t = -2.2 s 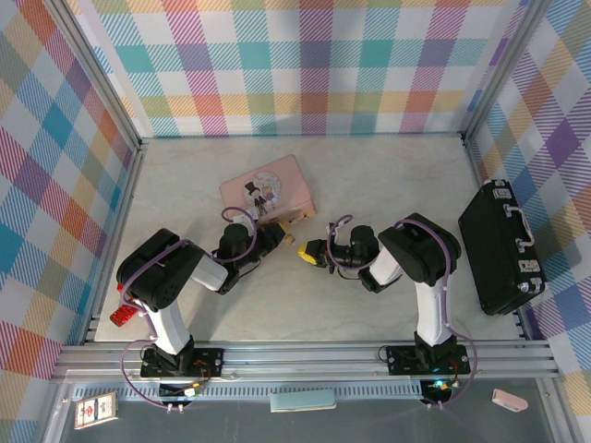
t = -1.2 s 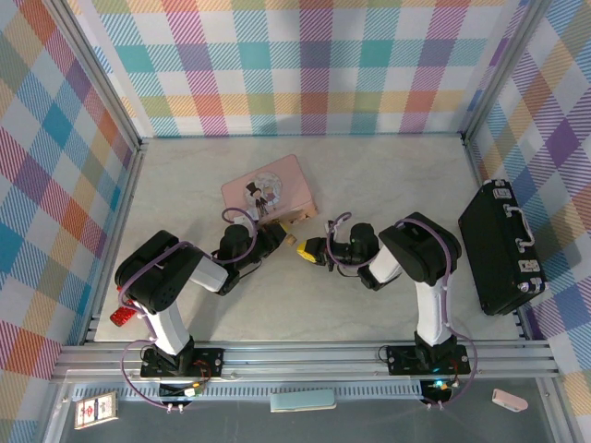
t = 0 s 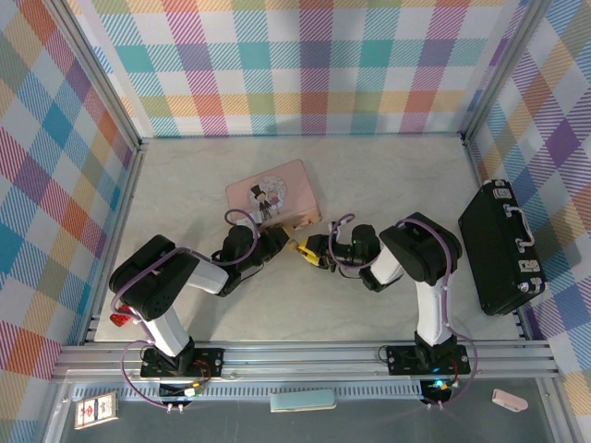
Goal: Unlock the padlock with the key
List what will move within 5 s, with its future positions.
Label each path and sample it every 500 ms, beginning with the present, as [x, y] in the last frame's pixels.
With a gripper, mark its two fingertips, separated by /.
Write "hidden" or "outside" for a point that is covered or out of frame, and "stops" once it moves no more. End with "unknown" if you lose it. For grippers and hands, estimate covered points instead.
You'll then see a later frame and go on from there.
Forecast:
robot's right gripper: [301, 244]/[303, 250] [306, 241]/[312, 250] [312, 253]/[324, 247] [307, 272]/[319, 258] [296, 268]/[306, 257] [298, 264]/[306, 255] [296, 259]/[302, 254] [298, 259]/[300, 256] [297, 261]/[299, 259] stops

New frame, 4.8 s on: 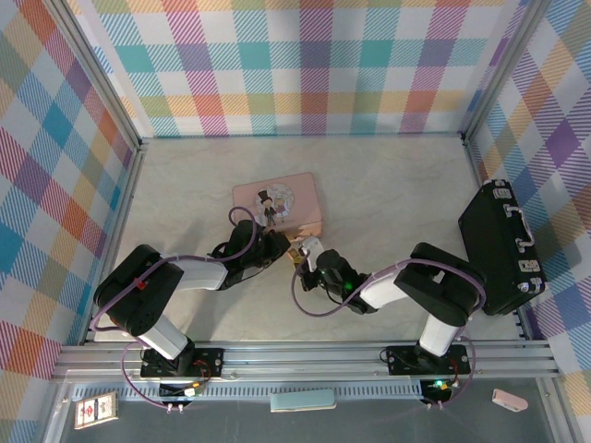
robot's left gripper: [290, 243]/[290, 242] [290, 243]/[291, 242] [283, 250]/[291, 244] [246, 248]/[263, 238] [227, 244]/[247, 235] [225, 234]/[247, 226] [230, 234]/[251, 226] [236, 235]/[256, 228] [240, 232]/[259, 225] stops
robot's right gripper: [297, 260]/[298, 260] [301, 259]/[302, 259] [303, 262]/[303, 262] [300, 265]/[301, 265] [296, 264]/[303, 264] [302, 262]/[311, 261] [292, 253]/[302, 251] [287, 251]/[297, 249] [288, 249]/[297, 248] stops

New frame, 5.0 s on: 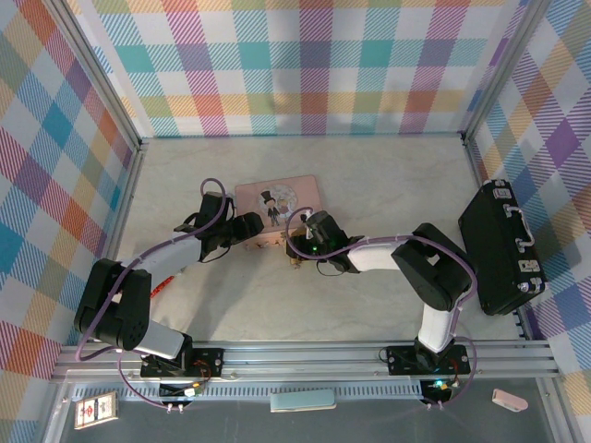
brass padlock: [293, 255] [294, 254] [294, 254] [293, 254] [289, 254] [287, 252] [286, 250] [287, 250] [289, 248] [292, 246] [295, 242]
small silver key: [296, 267] [298, 266] [299, 266] [297, 266] [290, 267] [285, 265] [284, 263] [285, 262] [285, 260] [286, 257] [289, 252]
robot's left gripper: [240, 233]/[259, 224] [240, 233]/[258, 224] [239, 234]/[257, 225] [240, 234]/[258, 225] [242, 234]/[260, 224] [242, 236]/[259, 225] [244, 237]/[261, 225] [244, 237]/[261, 225] [247, 238]/[264, 226] [253, 239]/[269, 226] [253, 239]/[269, 226]
robot's right gripper: [289, 246]/[297, 246] [292, 247]/[297, 247] [290, 247]/[294, 247] [288, 246]/[290, 246] [288, 244]/[288, 244] [287, 243]/[287, 243] [290, 241]/[291, 242] [287, 242]/[288, 242] [291, 241]/[291, 241] [295, 238]/[295, 238] [299, 234]/[299, 234]

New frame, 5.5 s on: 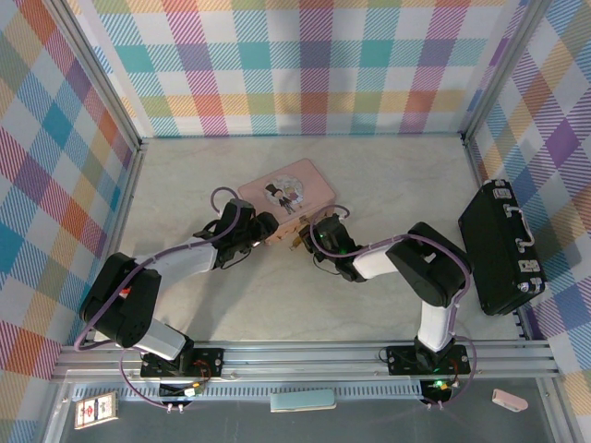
brass padlock: [298, 239] [301, 238] [304, 237] [307, 236] [308, 235] [308, 235] [308, 234] [321, 229] [334, 224] [339, 242] [341, 267]
small silver key: [292, 248] [295, 248] [298, 248] [300, 247] [300, 247] [299, 246] [297, 245] [311, 239] [325, 233] [333, 253] [340, 280]
robot's left gripper: [255, 236]/[272, 223] [250, 232]/[268, 218] [260, 220]/[277, 208] [258, 224]/[273, 212] [256, 225]/[272, 213] [256, 225]/[271, 213] [257, 225]/[272, 213] [258, 225]/[273, 213] [255, 225]/[273, 213] [224, 230]/[248, 222] [192, 253]/[221, 245]
robot's right gripper: [303, 231]/[303, 231] [308, 230]/[309, 230] [308, 230]/[308, 230] [311, 229]/[311, 229] [311, 226]/[313, 229] [312, 226]/[312, 226] [312, 225]/[312, 225] [322, 219]/[322, 219] [337, 215]/[337, 216] [352, 230]/[353, 230] [362, 265]/[362, 265]

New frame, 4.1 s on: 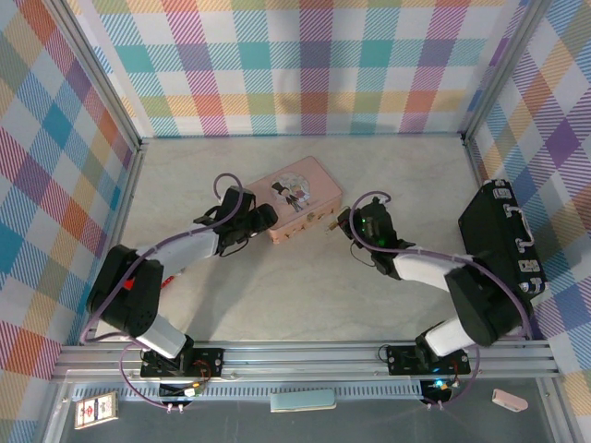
brass padlock: [337, 222] [339, 247] [342, 272] [341, 291] [329, 288] stops
small silver key: [328, 232] [334, 259] [341, 286] [344, 306] [332, 303] stops
robot's left gripper: [251, 227]/[271, 216] [214, 238]/[240, 231] [189, 254]/[219, 246] [182, 257]/[213, 248] [181, 257]/[212, 248] [182, 258]/[215, 249] [167, 236]/[203, 223] [173, 228]/[206, 223] [179, 219]/[212, 216] stops
robot's right gripper: [341, 215]/[341, 215] [357, 235]/[357, 235] [359, 272]/[359, 272] [337, 283]/[337, 283] [325, 279]/[326, 279] [325, 277]/[332, 276] [340, 227]/[375, 217] [385, 221]/[419, 220] [391, 216]/[424, 215] stops

